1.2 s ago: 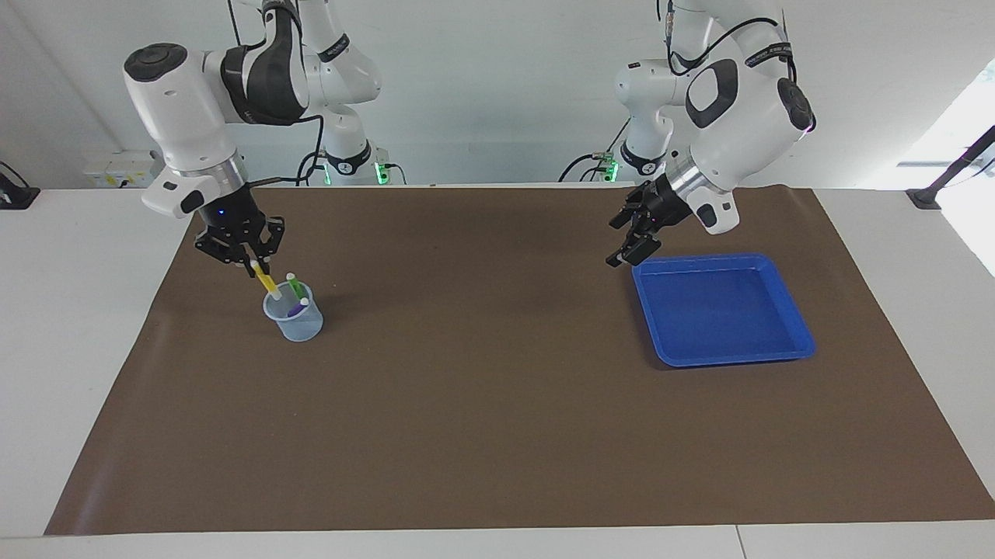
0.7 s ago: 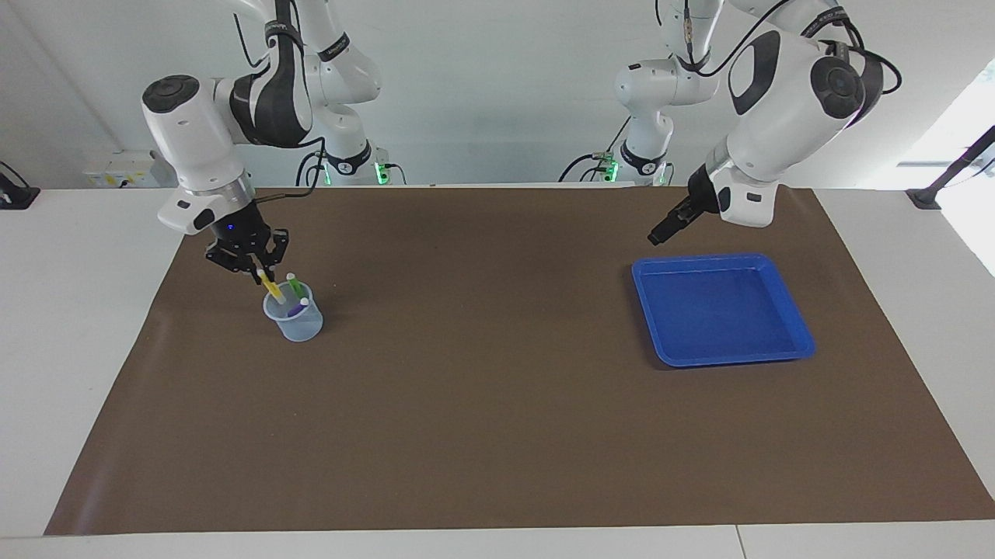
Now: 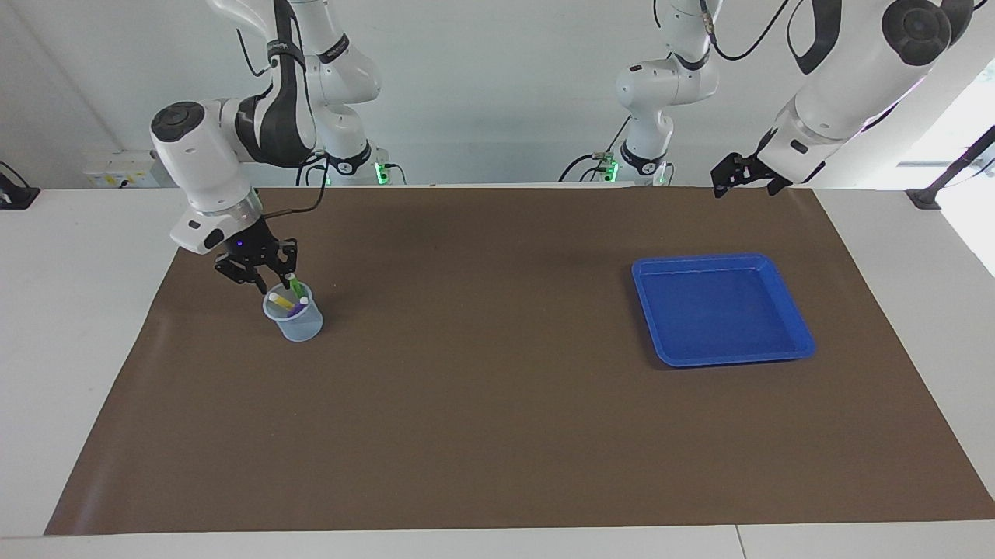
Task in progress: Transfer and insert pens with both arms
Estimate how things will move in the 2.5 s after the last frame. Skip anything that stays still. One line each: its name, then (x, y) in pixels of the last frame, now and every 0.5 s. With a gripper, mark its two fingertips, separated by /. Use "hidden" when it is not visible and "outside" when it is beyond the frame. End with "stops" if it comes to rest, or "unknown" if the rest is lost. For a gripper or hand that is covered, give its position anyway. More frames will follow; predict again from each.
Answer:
robot's left gripper: (720, 192)/(770, 189) (728, 196)/(778, 196) (725, 206)/(774, 202) (722, 214)/(772, 207) (714, 220)/(763, 213) (724, 210)/(773, 205)
robot's right gripper: (266, 291)/(286, 286) (235, 293)/(286, 283) (201, 261)/(258, 257) (186, 224)/(246, 223) (195, 204)/(252, 204) (193, 209)/(250, 210)

